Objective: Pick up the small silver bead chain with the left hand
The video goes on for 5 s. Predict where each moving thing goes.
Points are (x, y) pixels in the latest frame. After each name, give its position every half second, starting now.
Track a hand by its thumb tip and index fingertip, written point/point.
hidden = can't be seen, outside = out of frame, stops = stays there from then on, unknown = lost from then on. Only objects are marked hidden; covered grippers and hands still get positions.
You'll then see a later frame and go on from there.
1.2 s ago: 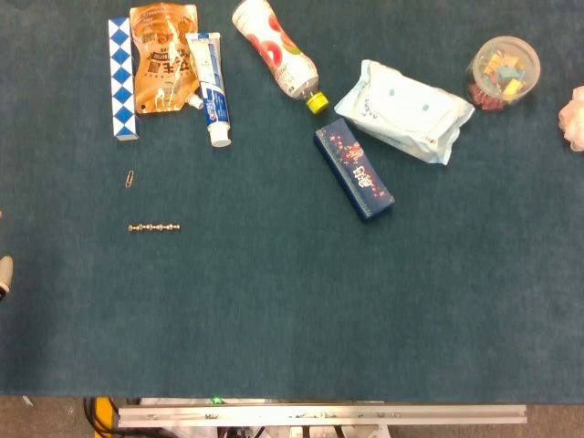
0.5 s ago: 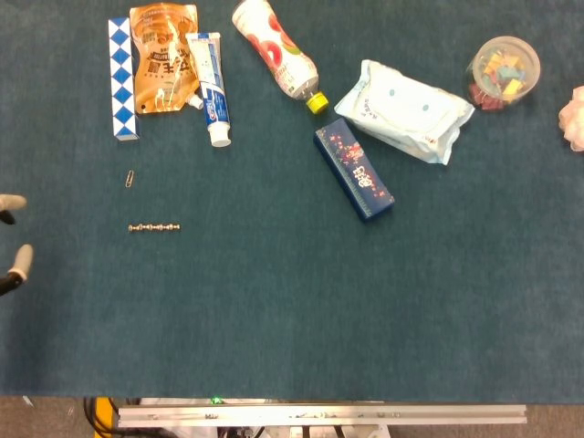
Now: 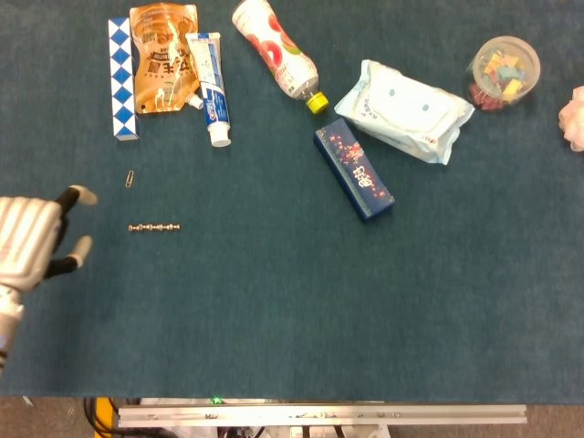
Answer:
small silver bead chain: (154, 227) (154, 227) (154, 227) (154, 227) (154, 227) (154, 226) (155, 226) (154, 223) (149, 204) (155, 179) (148, 171)
left hand: (87, 239)/(94, 200) (139, 241)/(141, 207) (151, 236)/(149, 212) (158, 234)/(155, 217) (161, 234)/(159, 220) (166, 231)/(163, 221) (168, 229)/(164, 220) (168, 224)/(164, 216) (165, 203)/(158, 195) (170, 176)/(162, 169) (162, 167)/(153, 162)

